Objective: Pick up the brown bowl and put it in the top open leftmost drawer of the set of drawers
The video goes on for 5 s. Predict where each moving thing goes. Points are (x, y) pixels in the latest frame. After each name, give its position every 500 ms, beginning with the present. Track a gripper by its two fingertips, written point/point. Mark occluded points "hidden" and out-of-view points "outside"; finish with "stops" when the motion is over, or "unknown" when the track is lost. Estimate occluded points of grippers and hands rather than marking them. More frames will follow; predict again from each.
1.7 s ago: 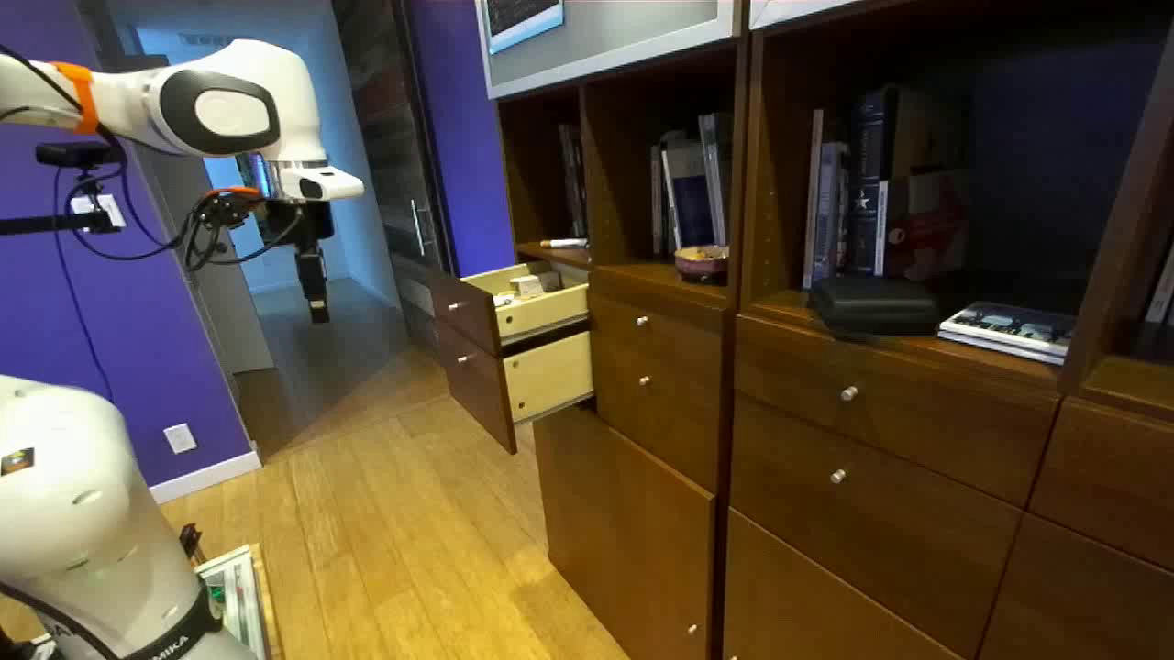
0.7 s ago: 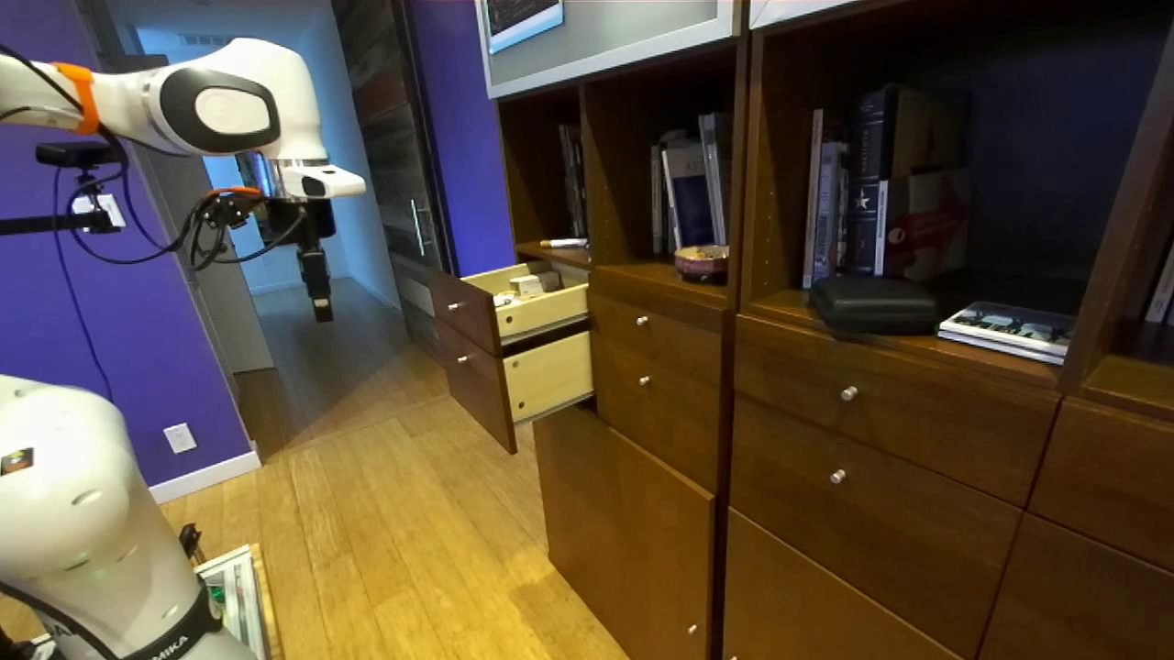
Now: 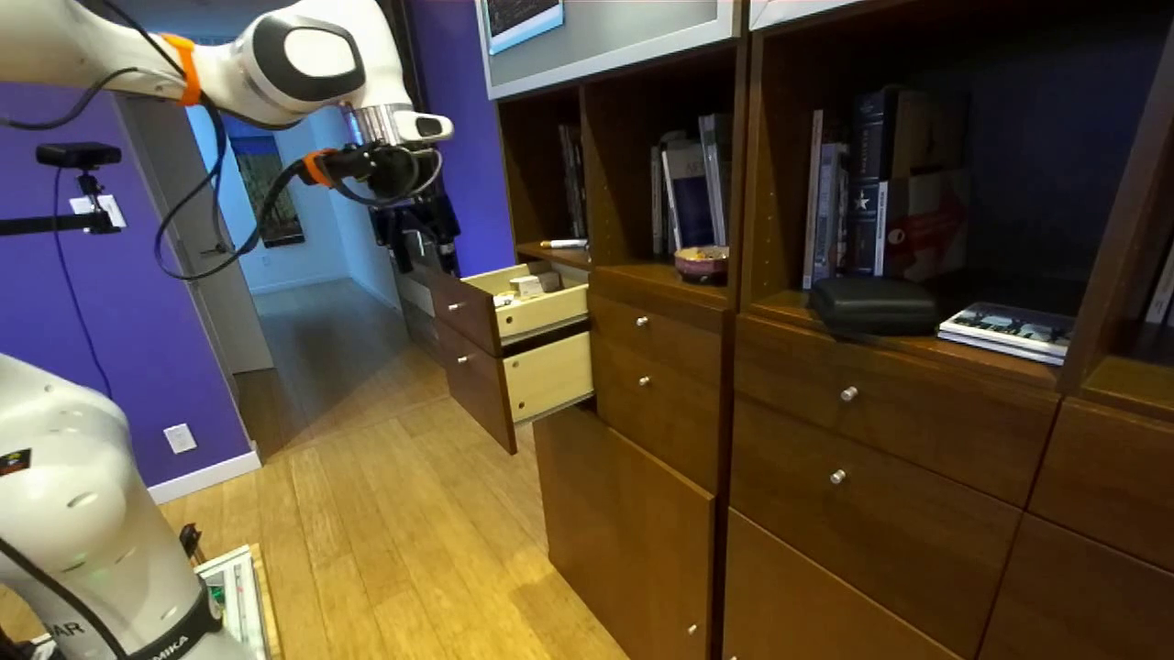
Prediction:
gripper: (447, 270)/(409, 272) (550, 250)/(505, 266) (583, 246)/(538, 265) (611, 250)/(567, 270) (648, 254)/(605, 277) (663, 240)/(621, 266) (678, 243)/(634, 264) (681, 247)/(636, 260) (682, 258)/(636, 265) (673, 259)/(627, 262) (668, 260)/(623, 261)

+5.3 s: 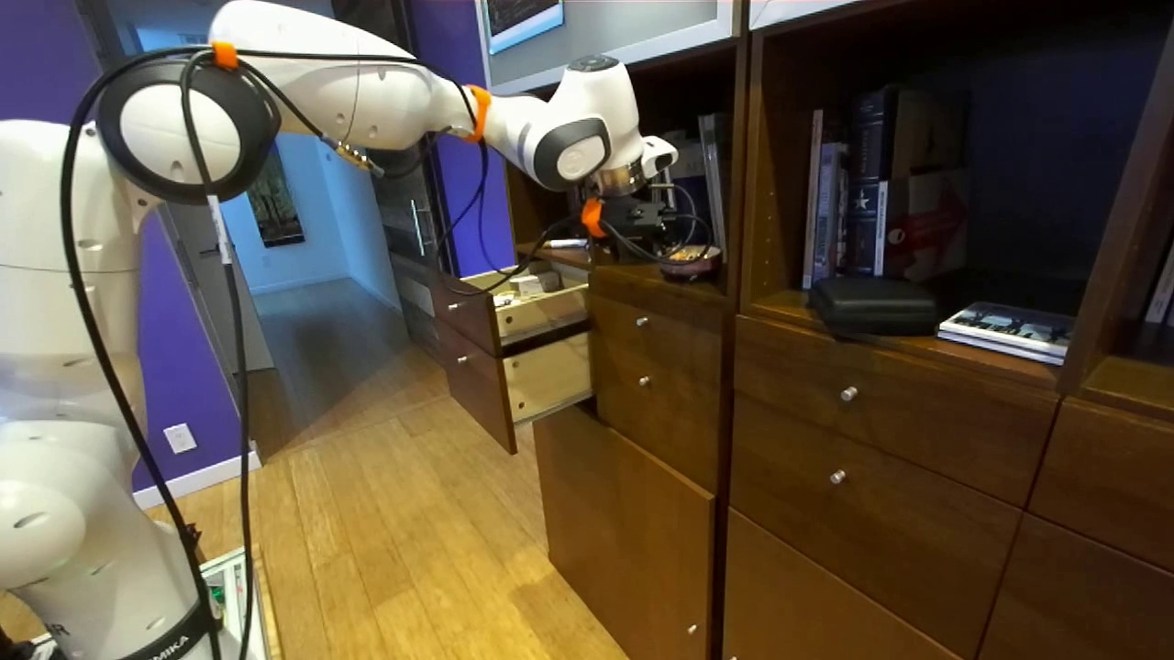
brown bowl: (690, 260) (688, 260) (687, 260) (684, 260) (683, 260) (683, 258) (663, 247) (623, 230) (532, 222) (477, 226) (474, 235)
gripper: (666, 261)/(620, 262) (671, 260)/(625, 263) (667, 261)/(640, 263) (662, 261)/(654, 262) (668, 267)/(651, 268) (666, 258)/(659, 259) (646, 253)/(640, 254) (601, 233)/(594, 236) (512, 220)/(505, 223) (450, 226)/(444, 229) (454, 231)/(447, 234)

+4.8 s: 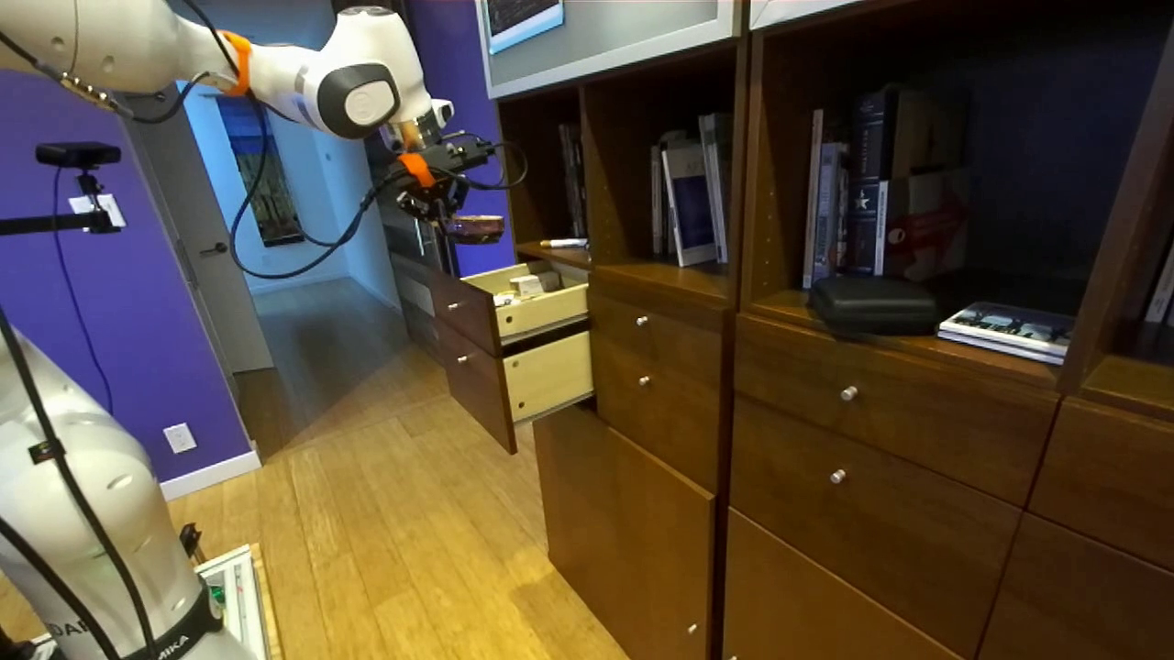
brown bowl: (475, 229) (473, 243) (489, 261) (506, 270) (523, 277) (529, 279) stops
gripper: (454, 230)/(447, 233) (453, 245)/(446, 247) (472, 267)/(467, 270) (493, 273)/(489, 276) (509, 282)/(505, 284) (517, 281)/(513, 283) (524, 284)/(520, 287) (528, 286)/(523, 289) (533, 271)/(514, 284) (523, 256)/(496, 273) (513, 216)/(480, 230)

